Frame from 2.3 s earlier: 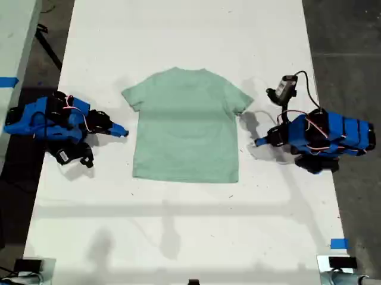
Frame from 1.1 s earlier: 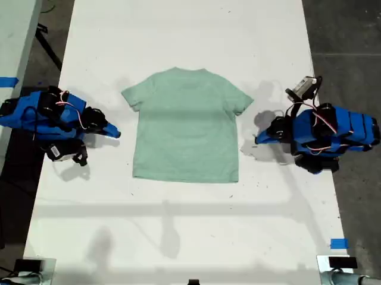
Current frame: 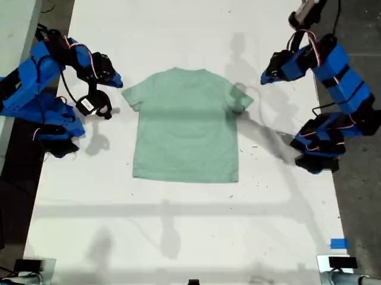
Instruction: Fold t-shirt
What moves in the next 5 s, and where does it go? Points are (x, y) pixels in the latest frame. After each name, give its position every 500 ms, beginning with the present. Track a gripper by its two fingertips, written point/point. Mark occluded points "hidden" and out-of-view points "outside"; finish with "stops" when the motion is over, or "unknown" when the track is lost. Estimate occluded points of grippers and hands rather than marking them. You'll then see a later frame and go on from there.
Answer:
mint green t-shirt: (187, 125) (187, 125) (187, 125) (187, 125) (187, 125) (192, 124) (195, 125) (193, 126) stops
robot's left gripper: (120, 86)/(120, 86) (119, 86)/(119, 86) (119, 87)/(119, 87) (118, 88)/(119, 88) (119, 88)/(119, 88) (119, 89)/(120, 89) (118, 90)/(119, 90) (118, 90)/(119, 90) (119, 91)/(119, 91) (120, 91)/(125, 90) (124, 88)/(133, 87)
robot's right gripper: (264, 81)/(264, 81) (268, 78)/(251, 77) (263, 90)/(247, 90) (261, 97)/(246, 97) (259, 101)/(245, 101) (256, 98)/(255, 98) (258, 91)/(258, 91) (221, 93)/(220, 93) (203, 105)/(202, 105) (202, 99)/(191, 98) (241, 96)/(232, 95)

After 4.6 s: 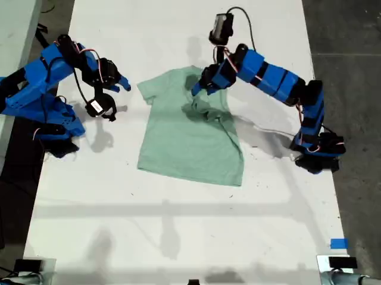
mint green t-shirt: (191, 126) (191, 126) (191, 126) (191, 126) (184, 121) (169, 111) stops
robot's left gripper: (120, 91)/(127, 90) (125, 84)/(135, 84) (135, 79)/(146, 79) (139, 87)/(151, 87) (141, 84)/(142, 84) (125, 65)/(126, 65) (156, 70)/(157, 70) (175, 84)/(176, 85) (163, 68)/(173, 70) (148, 97)/(158, 101) (137, 116)/(146, 120)
robot's right gripper: (207, 93)/(196, 92) (247, 101)/(239, 101) (256, 111)/(248, 110) (256, 111)/(249, 111) (259, 113)/(253, 112) (262, 115)/(256, 114) (264, 118)/(258, 117) (264, 121)/(259, 120) (261, 122)/(253, 121) (246, 123)/(234, 125) (234, 128)/(223, 132)

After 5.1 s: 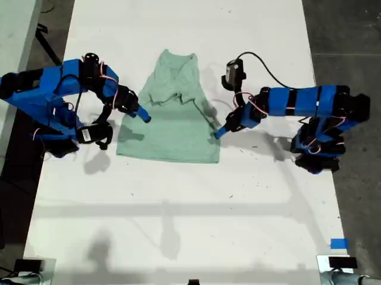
mint green t-shirt: (170, 111) (170, 111) (172, 110) (174, 110) (190, 117) (187, 117) (182, 117) (180, 116) (178, 116) stops
robot's right gripper: (231, 129)/(220, 133) (222, 132)/(212, 136) (215, 131)/(214, 131) (218, 131)/(217, 132) (234, 133)/(232, 133) (220, 126)/(219, 126) (201, 135)/(200, 135) (195, 138)/(195, 138) (193, 132)/(192, 132) (192, 132)/(179, 129) (208, 115)/(195, 112)

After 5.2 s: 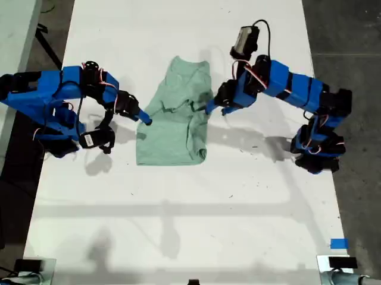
mint green t-shirt: (177, 114) (177, 114) (177, 114) (175, 114) (167, 115) (165, 116) (168, 116) (170, 116) stops
robot's left gripper: (139, 120)/(147, 123) (129, 131)/(138, 133) (133, 135)/(142, 136) (135, 139)/(142, 140) (132, 137)/(133, 137) (130, 129)/(130, 129) (153, 140)/(153, 140) (159, 134)/(170, 138) (144, 127)/(154, 131) (125, 145)/(135, 151) (128, 152)/(137, 157)
robot's right gripper: (223, 113)/(212, 111) (250, 118)/(240, 115) (253, 119)/(244, 116) (254, 120)/(246, 117) (255, 121)/(247, 118) (255, 121)/(248, 119) (255, 122)/(248, 119) (250, 127)/(243, 125) (230, 140)/(221, 139) (202, 152)/(192, 152) (199, 160)/(187, 161)

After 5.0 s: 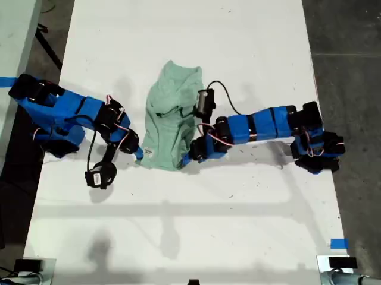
mint green t-shirt: (171, 116) (171, 116) (171, 116) (174, 120) (179, 127) (185, 133) (189, 124) (189, 121) stops
robot's left gripper: (128, 152)/(137, 157) (136, 155)/(146, 160) (136, 155)/(146, 160) (138, 155)/(144, 158) (152, 157)/(152, 157) (158, 184)/(158, 184) (168, 118)/(168, 118) (167, 105)/(172, 106) (136, 50)/(147, 47) (119, 100)/(119, 100) (122, 135)/(122, 135)
robot's right gripper: (199, 160)/(187, 161) (192, 162)/(180, 163) (192, 159)/(179, 161) (188, 160)/(179, 161) (193, 162)/(192, 162) (205, 183)/(204, 183) (206, 127)/(204, 127) (211, 109)/(206, 109) (248, 75)/(235, 72) (271, 118)/(267, 116) (265, 138)/(264, 138)

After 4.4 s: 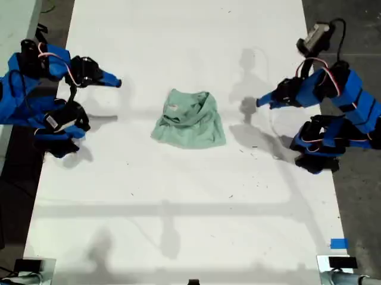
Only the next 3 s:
robot's left gripper: (118, 84)/(119, 84) (122, 133)/(122, 133) stops
robot's right gripper: (270, 105)/(261, 102) (266, 139)/(265, 139) (236, 131)/(236, 131) (195, 131)/(195, 132) (186, 137)/(186, 137) (192, 91)/(192, 91) (226, 74)/(226, 74)

